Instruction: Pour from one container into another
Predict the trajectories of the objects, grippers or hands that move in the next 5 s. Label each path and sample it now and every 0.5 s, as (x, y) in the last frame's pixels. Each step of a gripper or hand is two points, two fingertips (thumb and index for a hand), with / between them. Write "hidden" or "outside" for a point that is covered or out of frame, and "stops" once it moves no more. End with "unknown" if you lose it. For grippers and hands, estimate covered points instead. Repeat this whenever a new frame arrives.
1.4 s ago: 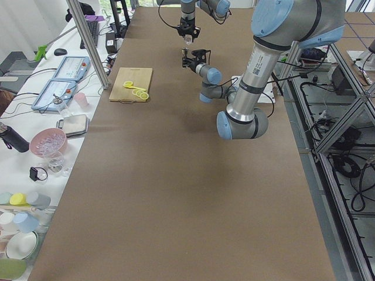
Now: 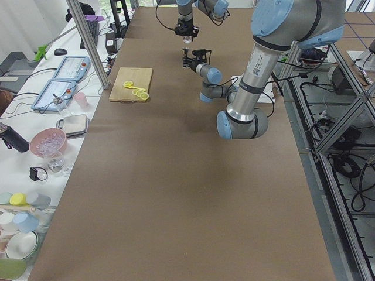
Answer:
small clear glass: (187, 39) (186, 39) (186, 40) (185, 40) (185, 37) (186, 33) (186, 28) (182, 26) (177, 25) (171, 26) (163, 29)
steel jigger: (185, 57) (185, 57) (185, 57) (185, 57) (185, 57) (185, 57) (185, 57) (178, 59) (170, 60) (160, 62) (149, 65)
robot's left gripper: (184, 59)/(186, 58) (184, 59)/(186, 58) (184, 59)/(186, 58) (183, 59)/(186, 58) (183, 59)/(186, 59) (183, 59)/(186, 59) (183, 59)/(186, 59) (181, 60)/(184, 60) (170, 62)/(173, 61) (158, 63)/(160, 62) (147, 66)/(149, 65)
robot's right gripper: (193, 41)/(186, 40) (192, 42)/(185, 41) (192, 41)/(185, 40) (191, 42)/(184, 41) (191, 42)/(184, 40) (191, 39)/(184, 38) (191, 33)/(184, 32) (188, 31)/(181, 30) (182, 31)/(175, 29) (174, 30)/(167, 29) (166, 35)/(160, 34)

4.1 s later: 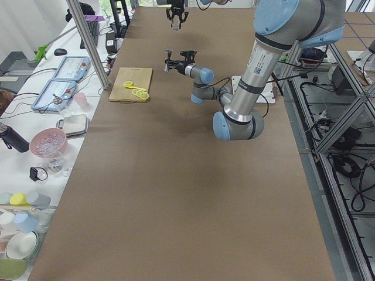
small clear glass: (176, 24) (169, 27) (162, 29) (163, 32) (165, 35) (169, 37) (171, 40) (171, 44) (172, 48) (173, 51) (173, 51)
steel jigger: (168, 60) (157, 63) (146, 66) (143, 68) (141, 71) (139, 74) (142, 79) (148, 87) (153, 95) (157, 100) (159, 101)
robot's left gripper: (166, 62)/(169, 61) (154, 63)/(156, 63) (144, 68)/(146, 67) (141, 71)/(143, 70) (136, 73)/(138, 72) (134, 74)/(135, 73) (141, 80)/(142, 79) (146, 91)/(145, 89) (150, 99)/(149, 96) (157, 104)/(157, 101) (158, 104)/(158, 102)
robot's right gripper: (180, 30)/(173, 29) (172, 31)/(165, 30) (165, 36)/(159, 35) (165, 38)/(160, 38) (169, 42)/(164, 41) (173, 43)/(167, 42) (174, 45)/(168, 44) (174, 49)/(169, 48) (175, 53)/(169, 52) (176, 55)/(170, 55) (176, 56)/(170, 56)

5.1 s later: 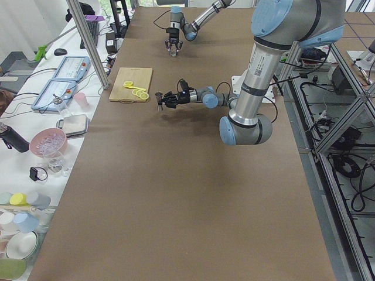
robot's right gripper: (176, 56)/(171, 56) (178, 55)/(169, 54) (178, 54)/(168, 53) (177, 52)/(167, 51) (176, 48)/(166, 47) (171, 46)/(161, 45) (165, 44)/(157, 43) (161, 40)/(155, 37) (160, 28)/(157, 23) (163, 19)/(161, 13) (172, 14)/(171, 8)

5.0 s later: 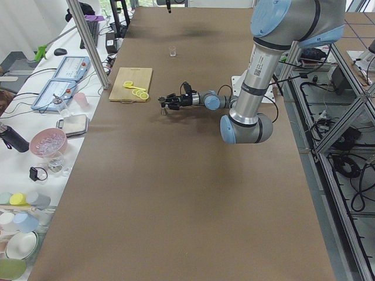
person's left hand: outside outside outside outside (26, 79)/(28, 80) (30, 70)/(32, 72) (33, 64)/(35, 66) outside outside outside outside
robot's left gripper: (161, 106)/(160, 102) (162, 106)/(161, 102) (164, 107)/(162, 98) (164, 104)/(162, 95) (165, 101)/(163, 91) (164, 97)/(162, 87) (158, 95)/(156, 85) (151, 92)/(149, 82) (136, 93)/(140, 87) (123, 108)/(133, 103) (124, 141)/(134, 131)
robot's right gripper: (171, 14)/(170, 8) (185, 11)/(184, 5) (187, 11)/(186, 5) (187, 10)/(187, 5) (188, 10)/(187, 5) (189, 9)/(189, 4) (192, 9)/(192, 4) (194, 10)/(195, 5) (197, 12)/(198, 7) stops

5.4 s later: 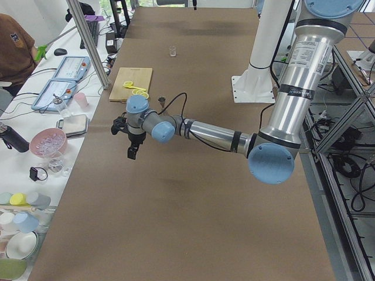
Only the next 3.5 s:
person's left hand: outside outside outside outside outside (74, 22)/(76, 18) (81, 22)/(85, 19) (88, 21)/(93, 18)
robot's left gripper: (134, 159)/(141, 145) (147, 180)/(149, 162) (151, 189)/(150, 169) (149, 198)/(151, 176) (151, 209)/(155, 187) (155, 218)/(159, 196) stops

